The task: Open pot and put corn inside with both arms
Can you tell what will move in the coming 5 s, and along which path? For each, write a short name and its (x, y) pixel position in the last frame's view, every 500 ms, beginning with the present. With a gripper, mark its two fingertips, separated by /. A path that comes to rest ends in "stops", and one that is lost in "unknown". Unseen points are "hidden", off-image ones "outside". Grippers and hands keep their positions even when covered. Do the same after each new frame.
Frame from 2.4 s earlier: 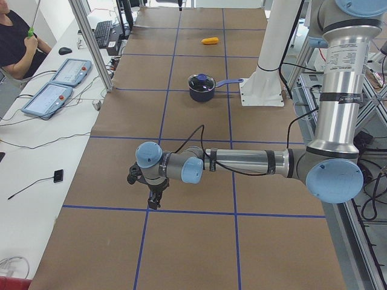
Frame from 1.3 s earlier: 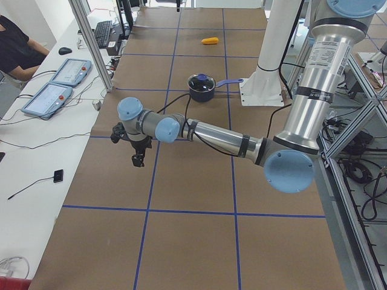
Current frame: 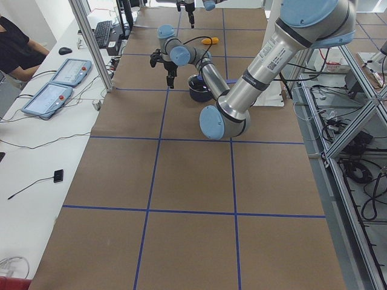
robot's left gripper: (173, 87)/(176, 76) (181, 81)/(184, 71) (185, 80)/(189, 70) (186, 80)/(190, 70) (187, 80)/(190, 70) (187, 80)/(190, 70) (187, 80)/(190, 70) (190, 80)/(194, 71) (195, 81)/(200, 71) (199, 81)/(204, 72) (201, 82)/(205, 74)
robot's right gripper: (193, 29)/(191, 24) (199, 35)/(197, 29) (205, 40)/(203, 35) (211, 44)/(208, 38) (213, 44)/(210, 38) (214, 44)/(212, 40) (213, 44)/(211, 41) (207, 44)/(206, 41) stops

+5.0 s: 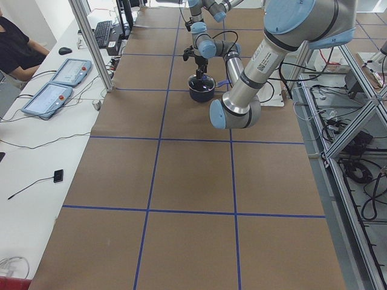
glass lid with blue knob: (201, 82) (201, 81) (201, 80) (197, 80) (192, 80) (182, 92) (173, 103) (167, 117) (166, 133) (169, 144) (170, 150)
yellow corn cob: hidden hidden (198, 44) hidden hidden hidden hidden hidden hidden hidden (204, 91)
robot's left gripper: (201, 83)/(205, 74) (202, 83)/(205, 75) (202, 82)/(205, 75) (198, 80)/(200, 73) (192, 80)/(195, 73) (181, 90)/(185, 83) (170, 103)/(175, 96) (164, 117)/(171, 109) (164, 134)/(171, 127) (165, 146)/(173, 138) (167, 151)/(175, 143)
robot's right gripper: (205, 44)/(203, 42) (205, 44)/(203, 42) (203, 46)/(201, 43) (197, 49)/(196, 47) (198, 53)/(197, 51) (203, 63)/(202, 61) (207, 72)/(205, 71) (209, 73)/(205, 70) (202, 64)/(199, 61) (187, 45)/(186, 42) (173, 26)/(173, 20)

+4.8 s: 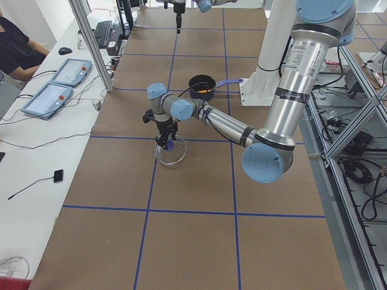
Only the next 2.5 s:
robot's left gripper: (166, 148)/(174, 140) (168, 151)/(176, 143) (162, 154)/(171, 141) (145, 184)/(154, 168) (139, 211)/(149, 190) (143, 215)/(152, 194)
robot's right gripper: (179, 35)/(178, 31) (170, 18)/(170, 11) (175, 6)/(175, 0) (183, 4)/outside stops

